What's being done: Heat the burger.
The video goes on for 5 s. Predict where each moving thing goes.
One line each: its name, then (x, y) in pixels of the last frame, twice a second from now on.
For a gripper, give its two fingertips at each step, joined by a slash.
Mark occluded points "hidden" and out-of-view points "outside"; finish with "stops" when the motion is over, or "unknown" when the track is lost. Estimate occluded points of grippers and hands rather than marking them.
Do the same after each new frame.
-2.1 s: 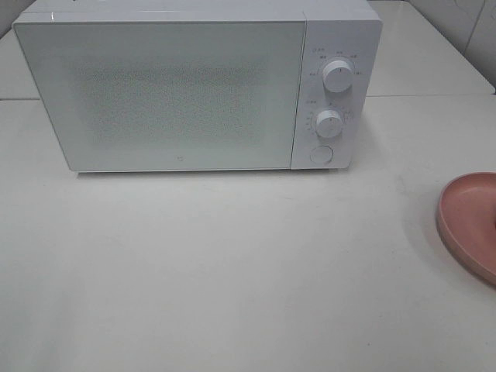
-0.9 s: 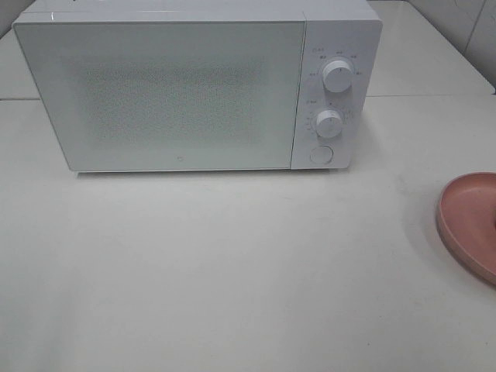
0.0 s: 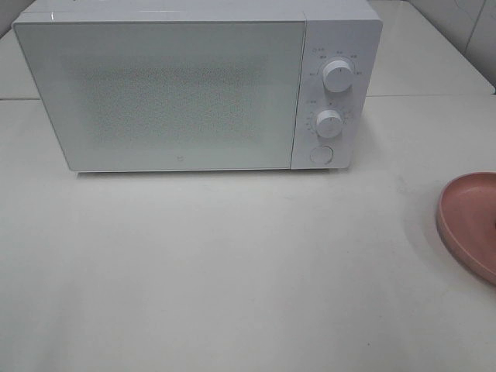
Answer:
black robot gripper: outside outside (494, 50)/(494, 50) (487, 57)/(491, 58) (471, 91)/(476, 92) (413, 124)/(418, 125) (370, 159)/(375, 160) (366, 166)/(371, 168) (375, 173)/(378, 175) (376, 175)/(378, 179) (372, 178)/(373, 182)

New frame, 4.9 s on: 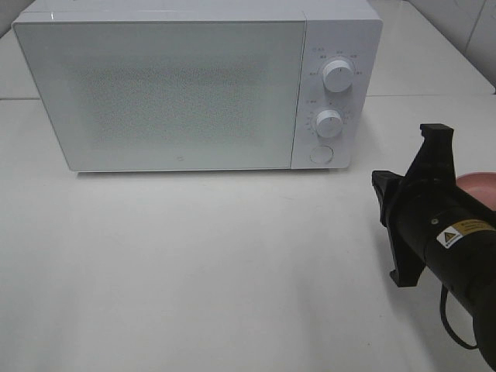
white microwave door: (171, 96) (171, 96) (171, 96) (171, 96) (171, 96) (171, 96) (171, 96) (171, 96) (171, 96) (169, 100) (139, 141)
black robot gripper: (377, 177)/(378, 181) (352, 182)/(353, 187) (343, 163)/(344, 167) (325, 159)/(326, 164) (318, 157)/(319, 161) (314, 157)/(315, 162) (318, 155)/(319, 160) (321, 153)/(321, 158) (319, 153)/(320, 158) stops

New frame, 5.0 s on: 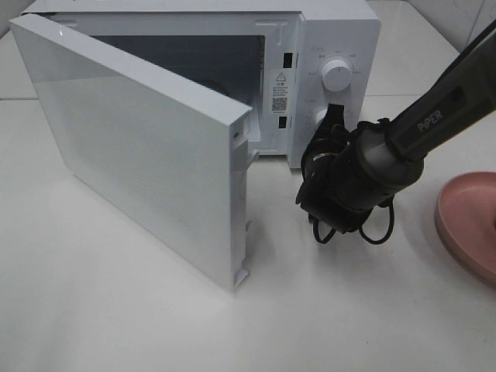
white microwave door: (139, 141) (96, 173) (77, 181) stops
black robot gripper: (318, 150)/(319, 155) (318, 150)/(319, 155) (318, 150)/(319, 155) (321, 149)/(321, 153) (320, 163)/(322, 168) (311, 180)/(314, 185) (308, 203)/(311, 207) (312, 233)/(316, 236) (357, 256)/(363, 257) (372, 226)/(448, 202) (416, 209)/(482, 195)

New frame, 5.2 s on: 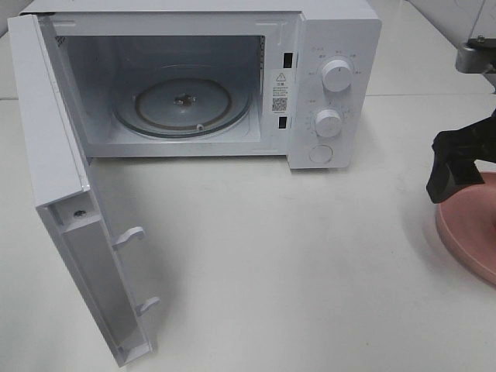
pink plate: (494, 231) (494, 231) (494, 231) (494, 231) (494, 231) (494, 231) (494, 232) (494, 231) (494, 228) (494, 223) (494, 215)
black robot gripper: (433, 202)/(494, 191) (420, 218)/(494, 212) (418, 227)/(491, 224) (414, 238)/(482, 236) (409, 248)/(472, 245) (415, 252)/(465, 249) (436, 248)/(457, 242) (442, 244)/(456, 238) (451, 241)/(464, 234) (462, 238)/(475, 230) (469, 233)/(483, 224)

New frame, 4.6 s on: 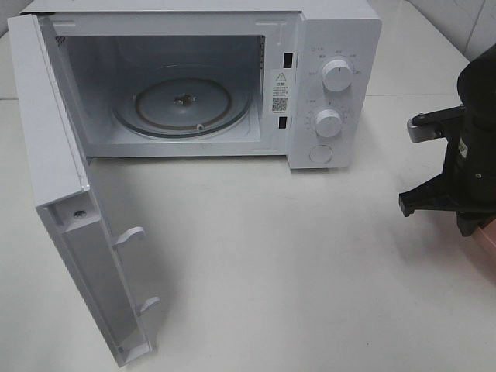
pink plate: (494, 221) (494, 213) (494, 211) (494, 212) (494, 213) (494, 214) (467, 208) (432, 200) (398, 193) (361, 194) (311, 192)
burger: hidden hidden hidden hidden hidden (494, 178) (475, 171) (448, 163) (418, 156) (366, 155) (308, 145)
black robot gripper: (466, 236)/(479, 228) (470, 232)/(484, 223) (470, 235)/(483, 226) (474, 250)/(485, 239) (471, 260)/(480, 249) (468, 269)/(474, 258) (452, 265)/(457, 254) (434, 258)/(437, 246) (414, 252)/(416, 240) (386, 253)/(388, 241) (357, 247)/(359, 236)

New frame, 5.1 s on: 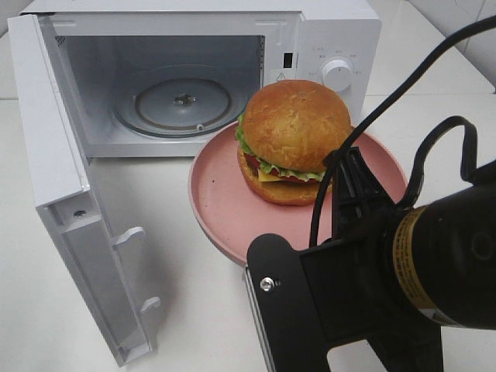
pink plate: (298, 191) (280, 172) (273, 177) (266, 181) (262, 182) (253, 182) (230, 167) (210, 166) (193, 155) (180, 143) (173, 132)
burger: (295, 142) (275, 120) (268, 127) (260, 135) (254, 140) (244, 143) (226, 128) (204, 129) (190, 122) (180, 109) (175, 98)
black robot gripper: (350, 245)/(353, 233) (340, 217)/(342, 206) (338, 216)/(340, 205) (336, 215)/(338, 204) (331, 213)/(334, 202) (316, 214)/(318, 203) (286, 200)/(289, 190) (258, 200)/(260, 190) (235, 187)/(238, 176) (216, 174)/(218, 164) (203, 161)/(205, 152)

